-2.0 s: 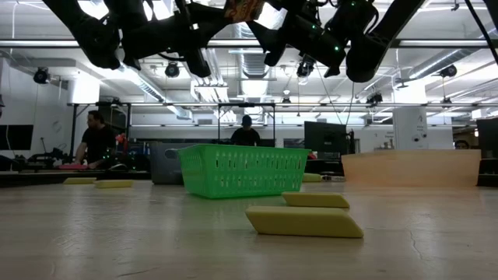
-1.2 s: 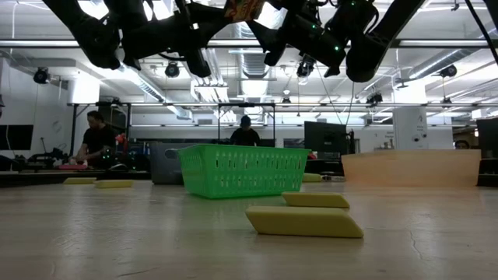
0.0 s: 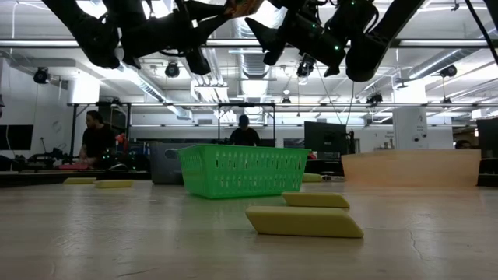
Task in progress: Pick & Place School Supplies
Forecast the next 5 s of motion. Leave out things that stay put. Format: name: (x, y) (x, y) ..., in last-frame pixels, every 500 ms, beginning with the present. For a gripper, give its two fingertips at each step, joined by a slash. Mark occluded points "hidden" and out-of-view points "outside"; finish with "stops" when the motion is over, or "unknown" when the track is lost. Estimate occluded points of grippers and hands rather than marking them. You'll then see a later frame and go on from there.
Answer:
yellow-orange crayon box: (244, 3) hidden (236, 1) hidden (225, 8) (202, 54) (188, 106) (188, 142) hidden hidden hidden
robot's left gripper: (229, 12)/(228, 7) (230, 3)/outside outside outside outside (182, 53)/(184, 50) (170, 96)/(173, 94) (176, 133)/(179, 132) (182, 146)/(185, 144) stops
robot's right gripper: outside/(245, 17) outside/(245, 16) outside/(245, 17) outside/(244, 20) outside/(244, 21) outside/(242, 24) stops

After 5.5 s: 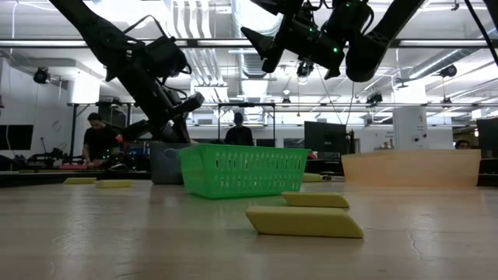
robot's left gripper: (186, 146)/(190, 144) (186, 146)/(190, 144) (187, 146)/(191, 144) (186, 147)/(190, 145) (187, 147)/(192, 144) (186, 148)/(193, 144) (183, 150)/(196, 142) (186, 145)/(199, 138) (186, 134)/(199, 127) (207, 115)/(218, 108) (220, 90)/(228, 81)

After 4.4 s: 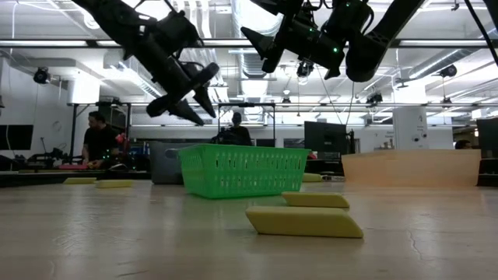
robot's left gripper: (202, 120)/(213, 112) (218, 98)/(228, 90) (216, 53)/(219, 41) (210, 25)/(209, 13) (192, 3)/outside (168, 5)/outside (152, 16)/outside (164, 47)/(159, 31) (164, 36)/(159, 19) (164, 39)/(159, 20) (162, 44)/(158, 26)
robot's right gripper: outside/(241, 27) outside/(241, 27) outside/(241, 27) outside/(241, 27) outside/(241, 27) outside/(241, 27) outside/(240, 29) (243, 6)/(237, 36) (236, 22)/(233, 52) (233, 35)/(231, 65) (266, 64)/(275, 81)

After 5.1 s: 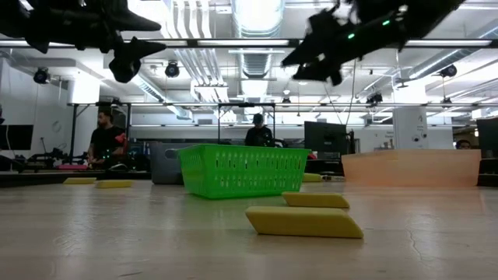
robot's left gripper: (163, 47)/(158, 29) (163, 49)/(159, 31) (163, 50)/(159, 32) (161, 60)/(160, 40) (160, 67)/(161, 47) (159, 73)/(162, 54) (140, 93)/(147, 77) (112, 89)/(125, 80) (108, 98)/(122, 91) (105, 109)/(121, 102) (107, 130)/(122, 124)
robot's right gripper: (282, 61)/(291, 76) (346, 21)/(345, 43) (346, 27)/(346, 50) stops

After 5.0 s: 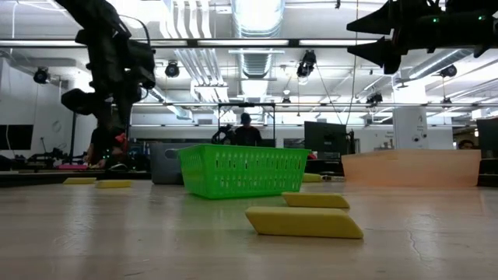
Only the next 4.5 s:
yellow eraser: (79, 180) (79, 180) (79, 180) (79, 180) (79, 180) (80, 179) (79, 176) (78, 173) (77, 170) (101, 142)
robot's left gripper: (107, 130)/(122, 124) (80, 138)/(91, 138) (78, 148)/(87, 151) (83, 162)/(91, 166) (81, 174)/(88, 177) (91, 168)/(96, 173) (85, 174)/(91, 180) (87, 176)/(90, 178) (83, 172)/(85, 173) (105, 140)/(107, 141)

